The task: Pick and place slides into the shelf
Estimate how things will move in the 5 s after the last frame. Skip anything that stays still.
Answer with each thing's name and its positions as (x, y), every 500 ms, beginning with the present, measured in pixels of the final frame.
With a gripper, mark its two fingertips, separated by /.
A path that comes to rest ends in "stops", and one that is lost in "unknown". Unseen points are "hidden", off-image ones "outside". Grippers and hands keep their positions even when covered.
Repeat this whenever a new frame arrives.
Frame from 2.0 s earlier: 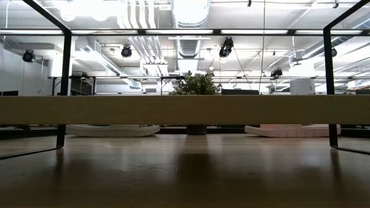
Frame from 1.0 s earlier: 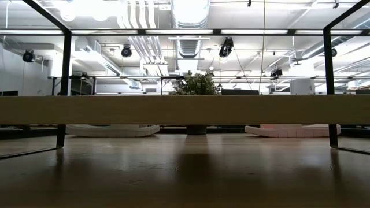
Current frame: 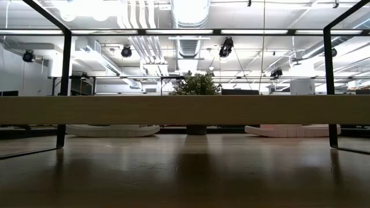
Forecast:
pink slide sandal: hidden hidden (175, 2) (154, 7) (120, 14) (85, 23) (64, 38) (50, 48) (46, 51) (43, 64) (40, 69)
robot's right gripper: outside outside outside outside outside outside outside outside (62, 3)/(62, 3) (59, 29)/(59, 29) (59, 45)/(59, 47)

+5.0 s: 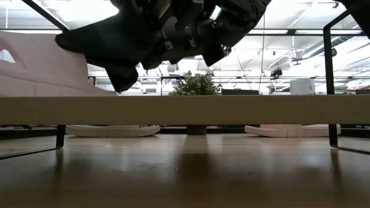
robot's right gripper: (59, 45)/(59, 47) (62, 42)/(60, 56) (77, 39)/(74, 58) (96, 1)/(93, 22) outside outside outside outside outside (214, 0)/(223, 14) (242, 41)/(254, 53)

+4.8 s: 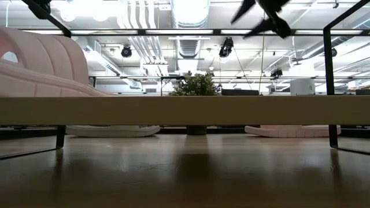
pink slide sandal: (291, 126) (291, 126) (291, 126) (291, 126) (291, 126) (291, 126) (290, 125) (283, 111) (270, 76) (261, 35) (245, 14)
robot's left gripper: outside outside outside outside outside outside outside (90, 0)/outside outside stops
robot's right gripper: (232, 25)/(242, 37) (250, 58)/(262, 68) (269, 79)/(284, 85) (278, 98)/(294, 104) (276, 111)/(292, 118) (277, 114)/(289, 120) (284, 121)/(288, 122) (274, 108)/(274, 108) (269, 64)/(269, 64) (260, 22)/(260, 22) outside

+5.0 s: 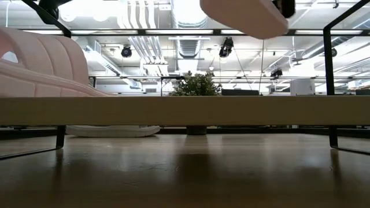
pink slide sandal: (245, 14) (224, 3) (217, 3) (209, 2) (188, 2) (164, 12) (146, 22) (134, 29) (123, 35) (112, 40) (102, 45)
robot's right gripper: outside outside outside outside outside outside outside outside (176, 9)/(176, 9) (171, 24)/(171, 24) (171, 36)/(171, 36)

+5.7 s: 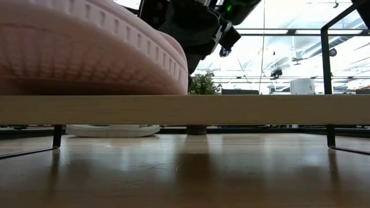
robot's left gripper: (90, 0)/outside (90, 0)/outside (90, 0)/outside (90, 1)/outside (90, 1)/outside (97, 5)/outside outside (124, 27)/(123, 33) (123, 45)/(120, 50) (106, 64)/(98, 69) (115, 59)/(111, 62)
robot's right gripper: (153, 50)/(153, 50) (148, 34)/(144, 53) (138, 40)/(135, 73) (120, 29)/(123, 58) outside outside outside outside outside outside outside

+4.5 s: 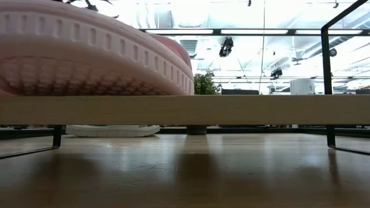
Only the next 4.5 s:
robot's left gripper: (106, 64)/(98, 69) (115, 59)/(111, 62) (112, 90)/(105, 94) (122, 91)/(116, 96) (117, 100)/(110, 105) (125, 108)/(118, 113) (127, 113)/(122, 119) (127, 118)/(124, 121) (123, 115)/(123, 115) (123, 95)/(123, 95)

